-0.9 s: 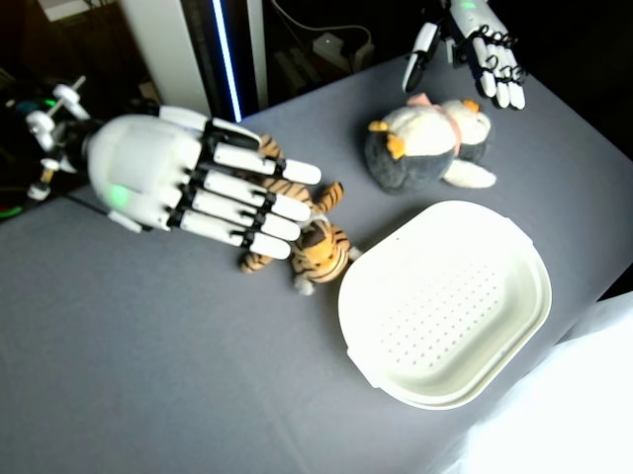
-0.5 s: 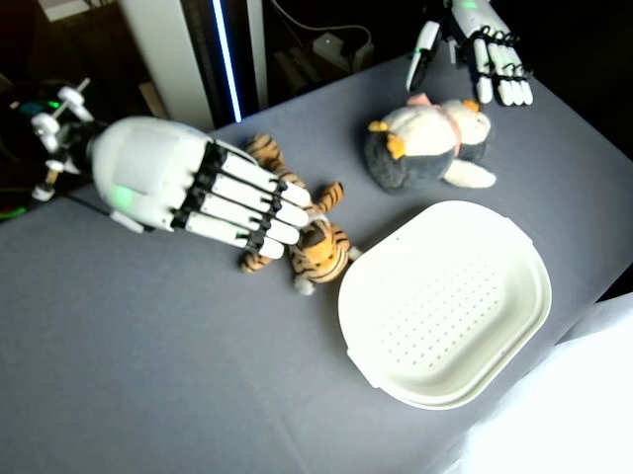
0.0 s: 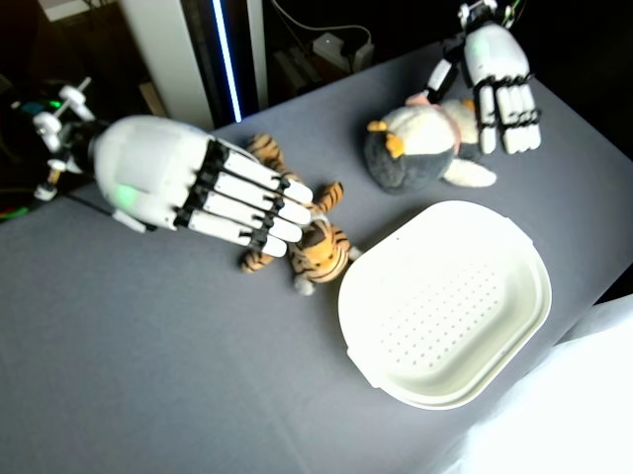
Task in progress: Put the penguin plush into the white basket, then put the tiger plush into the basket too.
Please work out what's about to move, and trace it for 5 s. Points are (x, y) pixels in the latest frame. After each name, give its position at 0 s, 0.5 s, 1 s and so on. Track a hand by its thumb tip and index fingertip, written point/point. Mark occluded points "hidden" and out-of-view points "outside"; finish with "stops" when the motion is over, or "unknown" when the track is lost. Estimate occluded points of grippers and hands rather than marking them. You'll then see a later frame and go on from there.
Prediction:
grey and white penguin plush: (429, 144) (427, 147) (475, 134) (516, 153) (519, 212) (511, 249) (505, 242) stops
orange striped tiger plush: (294, 219) (294, 219) (294, 219) (294, 219) (294, 219) (294, 219) (294, 219) (294, 219) (286, 220) (286, 227) (362, 251)
left robot hand: (263, 170)/(311, 197) (262, 171)/(310, 197) (263, 171)/(312, 198) (263, 173)/(312, 200) (261, 175)/(310, 202) (261, 175)/(310, 202) (267, 135)/(329, 134) (281, 149)/(332, 154) (279, 164)/(316, 183) (293, 163)/(330, 178) (369, 162)/(417, 174)
right robot hand: (428, 102)/(487, 152) (427, 112)/(460, 164) (477, 98)/(517, 154) (516, 110)/(567, 171) (510, 159)/(569, 223) (486, 189)/(561, 252) (443, 134)/(537, 139) (417, 106)/(507, 103) (418, 103)/(509, 97) (424, 106)/(508, 103) (420, 105)/(508, 103)

